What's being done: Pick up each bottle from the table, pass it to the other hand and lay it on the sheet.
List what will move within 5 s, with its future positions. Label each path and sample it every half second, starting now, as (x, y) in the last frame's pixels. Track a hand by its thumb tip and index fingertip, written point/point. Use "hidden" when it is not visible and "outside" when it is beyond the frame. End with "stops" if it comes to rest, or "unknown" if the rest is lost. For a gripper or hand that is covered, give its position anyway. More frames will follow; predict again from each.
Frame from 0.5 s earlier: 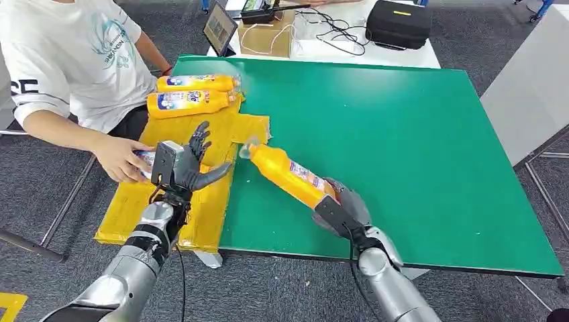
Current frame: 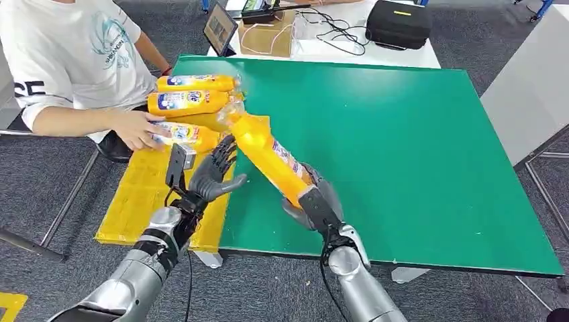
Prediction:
orange detergent bottle: (270, 158) (252, 155) (233, 151) (231, 148) (233, 145) (226, 140) (218, 134) (201, 147) (182, 165) stops
orange detergent bottle: (186, 138) (183, 129) (179, 121) stops
left robot hand: (245, 177)/(231, 136) (250, 182)/(234, 140) (254, 188)/(238, 144) (251, 184)/(231, 147) (246, 178)/(221, 149) (237, 174)/(212, 142) (227, 170)/(203, 136) (209, 172)/(186, 144) (189, 175)/(166, 154) (189, 181)/(166, 149) (188, 179)/(164, 148)
right robot hand: (284, 202)/(302, 165) (267, 203)/(284, 163) (250, 204)/(265, 161) (244, 206)/(261, 164) (240, 207)/(261, 168) (247, 206)/(267, 163) (254, 204)/(274, 158) (269, 195)/(295, 147) (285, 184)/(321, 134) (283, 182)/(317, 131) (284, 181)/(317, 130)
human hand on the left: (164, 118)/(172, 135) (160, 108)/(168, 124) (156, 98)/(163, 113) (143, 69)/(151, 78) (127, 35)/(137, 38) (132, 40)/(141, 44) (138, 46)/(145, 50) (138, 49)/(145, 53) stops

